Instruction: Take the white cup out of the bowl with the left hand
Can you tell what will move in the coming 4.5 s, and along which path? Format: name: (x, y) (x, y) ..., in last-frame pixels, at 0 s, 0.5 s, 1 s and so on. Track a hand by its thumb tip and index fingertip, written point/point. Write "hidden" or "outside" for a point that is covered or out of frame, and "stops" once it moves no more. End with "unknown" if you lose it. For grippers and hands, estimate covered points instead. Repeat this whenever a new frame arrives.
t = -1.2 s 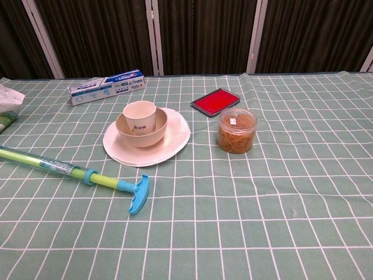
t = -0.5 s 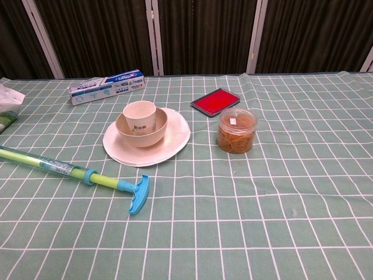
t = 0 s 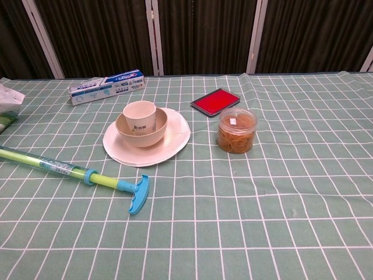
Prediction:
white paper cup: (141, 120) (141, 120) (142, 114) (144, 107) (120, 87) (66, 104) (56, 118) (59, 128) stops
left robot hand: outside (83, 118)/(92, 92) (116, 120)/(120, 104) (137, 121)/(136, 115) (112, 107)/(108, 102) (56, 122)/(52, 116) (45, 133)/(47, 121) (46, 142)/(57, 120) (41, 129)/(59, 103) outside

